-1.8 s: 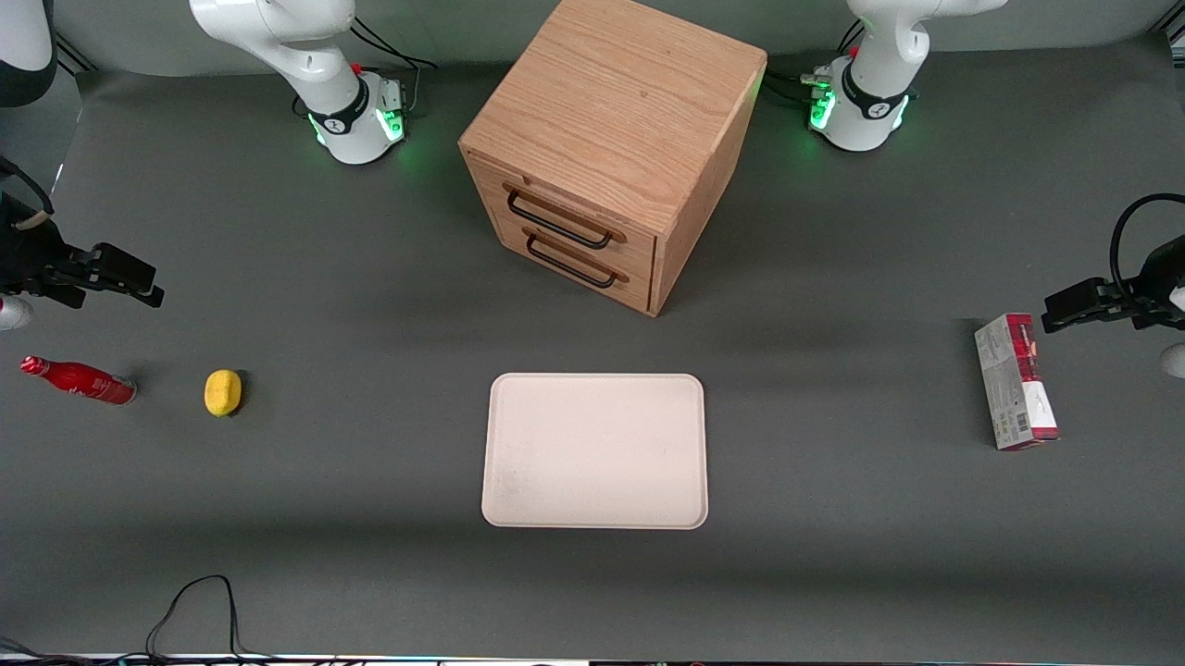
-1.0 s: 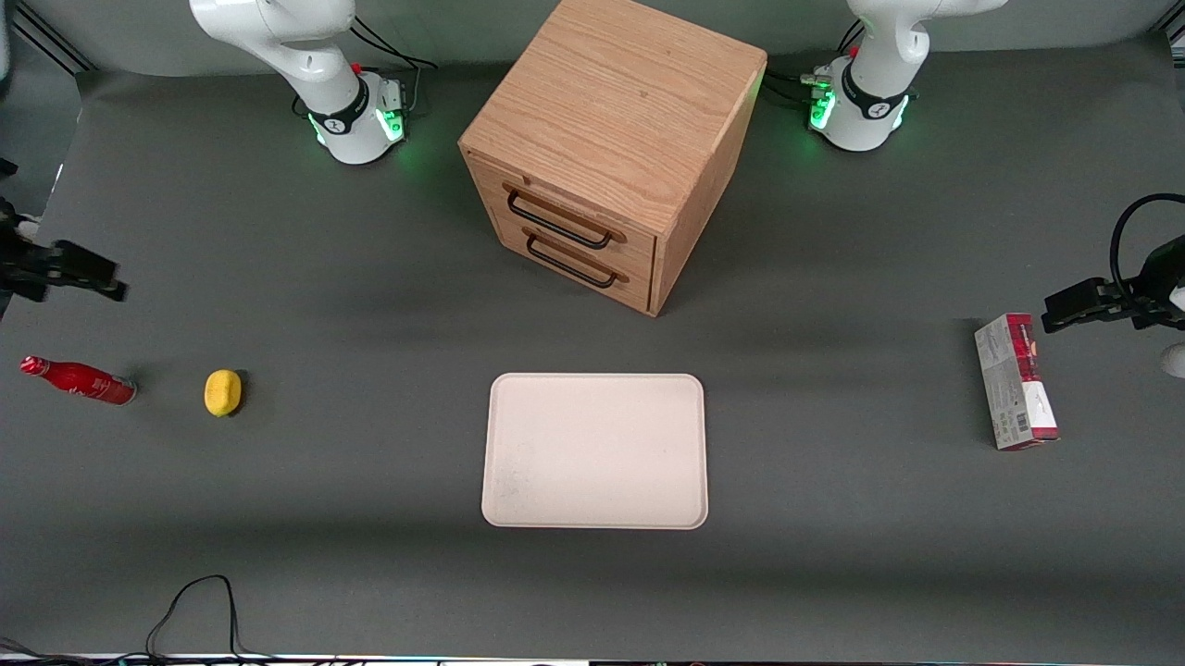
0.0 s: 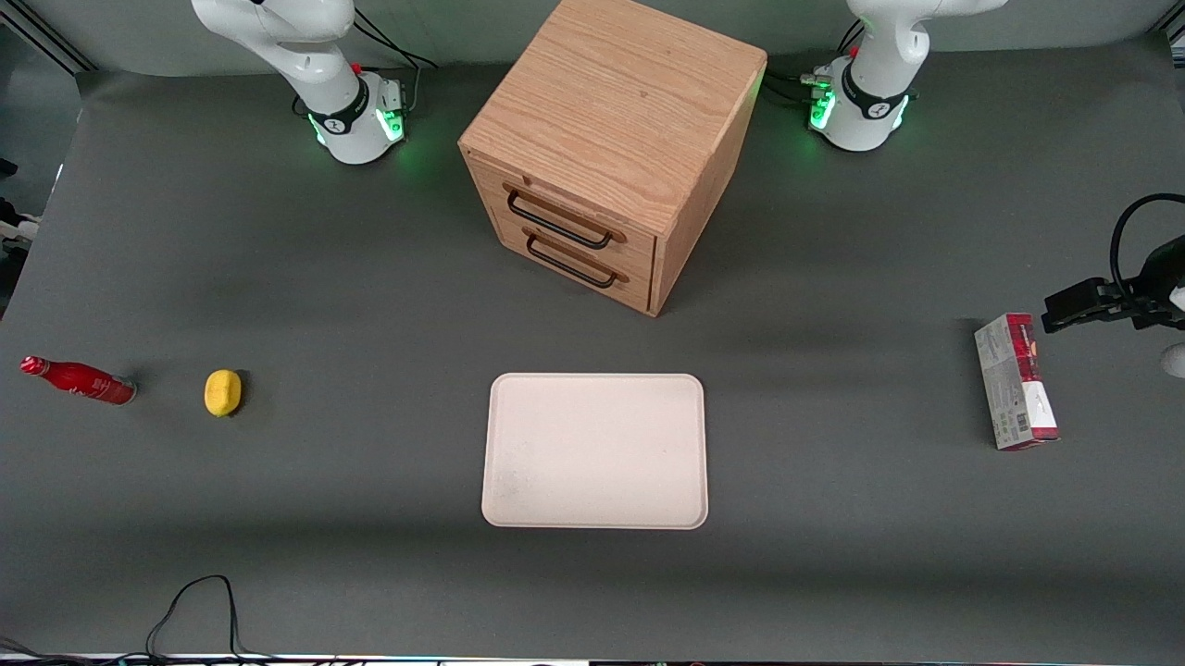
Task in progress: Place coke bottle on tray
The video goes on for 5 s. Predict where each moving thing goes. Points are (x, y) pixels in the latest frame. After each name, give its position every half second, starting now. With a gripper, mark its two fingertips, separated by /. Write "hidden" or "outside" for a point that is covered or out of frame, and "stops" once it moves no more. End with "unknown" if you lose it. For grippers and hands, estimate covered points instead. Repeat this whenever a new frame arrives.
gripper: outside outside outside outside outside/(8, 339) outside/(51, 355) (14, 371)/(64, 364) (13, 373)/(64, 367) (14, 373)/(65, 367) (26, 372)/(63, 368) (38, 372)/(55, 370)

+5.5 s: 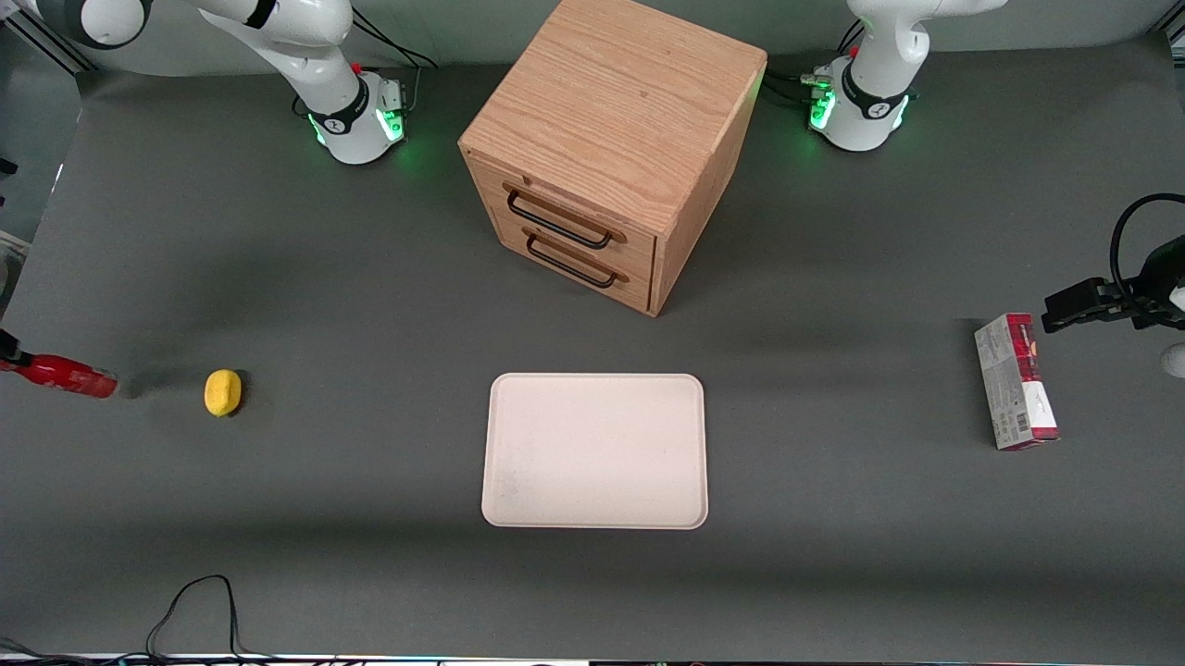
red coke bottle: (63, 376) hidden hidden (65, 339) (303, 340) (463, 371) (493, 438) (509, 470) (513, 479) stops
gripper: (7, 364)/(25, 361) outside outside outside/(19, 316) (351, 319)/(377, 316) (426, 331)/(452, 328) (472, 422)/(495, 419) (480, 460)/(500, 457) (495, 468)/(514, 465) (476, 468)/(531, 461) (428, 403)/(497, 392)

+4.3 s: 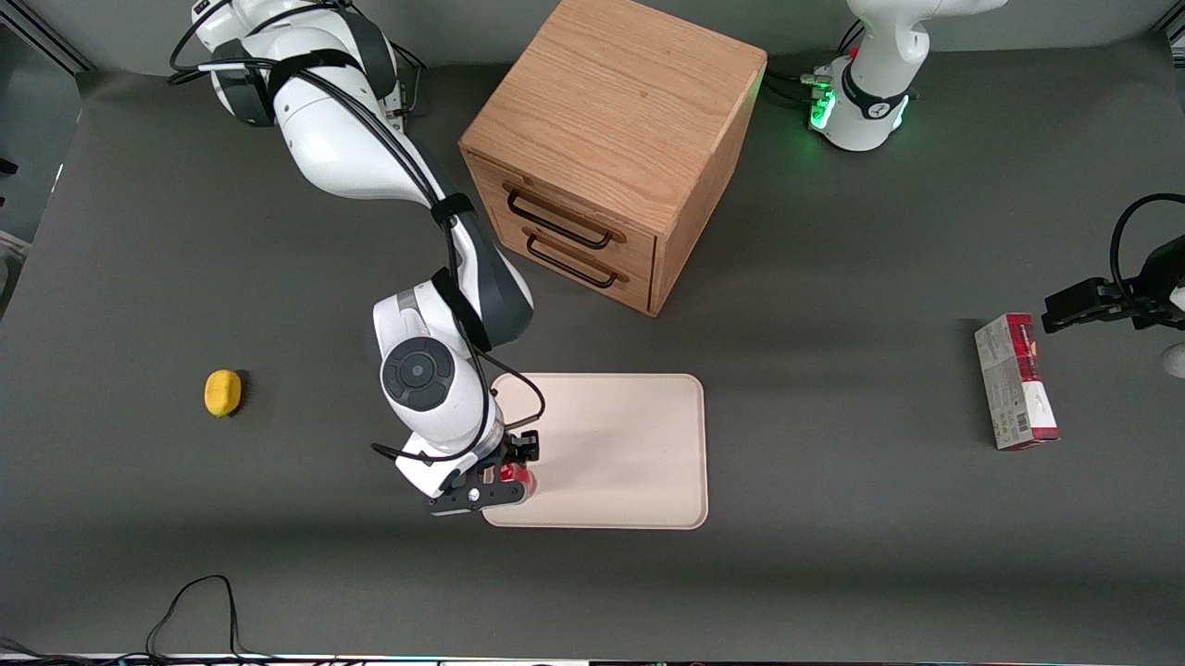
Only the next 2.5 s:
gripper: (484, 468)/(523, 463) (459, 444)/(521, 434) (360, 335)/(435, 326) (169, 302)/(233, 310) (89, 286)/(157, 292) (77, 287)/(145, 292)

